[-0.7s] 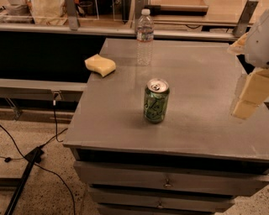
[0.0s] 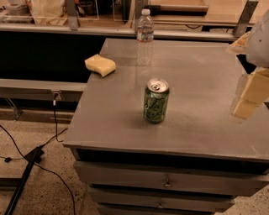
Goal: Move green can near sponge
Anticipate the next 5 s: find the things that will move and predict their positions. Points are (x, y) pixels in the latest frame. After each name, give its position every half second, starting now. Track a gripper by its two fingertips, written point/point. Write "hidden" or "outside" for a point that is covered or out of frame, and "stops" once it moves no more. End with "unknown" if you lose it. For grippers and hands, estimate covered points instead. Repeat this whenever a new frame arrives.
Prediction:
green soda can: (156, 101) (156, 101) (156, 101) (156, 101) (156, 101) (156, 101) (156, 101) (156, 99) (156, 94) (156, 93) (161, 92)
robot gripper: (237, 118)/(228, 50) (198, 120)/(197, 52) (167, 112)/(173, 50) (150, 105)/(159, 48) (151, 106)/(161, 49) (151, 109)/(162, 54) (152, 112)/(163, 58) (151, 109)/(162, 64) (148, 97)/(154, 73) (148, 98)/(154, 73) (150, 100)/(159, 69)

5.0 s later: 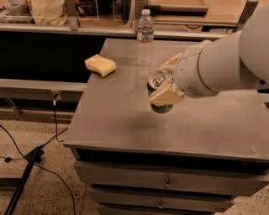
green soda can: (161, 92) (160, 70) (158, 54) (152, 53) (144, 53) (136, 54) (132, 56) (129, 57) (126, 59) stops
robot gripper: (150, 100)/(159, 69) (147, 78)/(155, 49) (144, 59)/(152, 34) (141, 55)/(147, 34) (134, 54)/(140, 35) (127, 54)/(133, 37) (123, 56)/(129, 39) (119, 58)/(128, 38) (112, 66)/(128, 32) (116, 69)/(133, 30) (126, 76)/(141, 25)

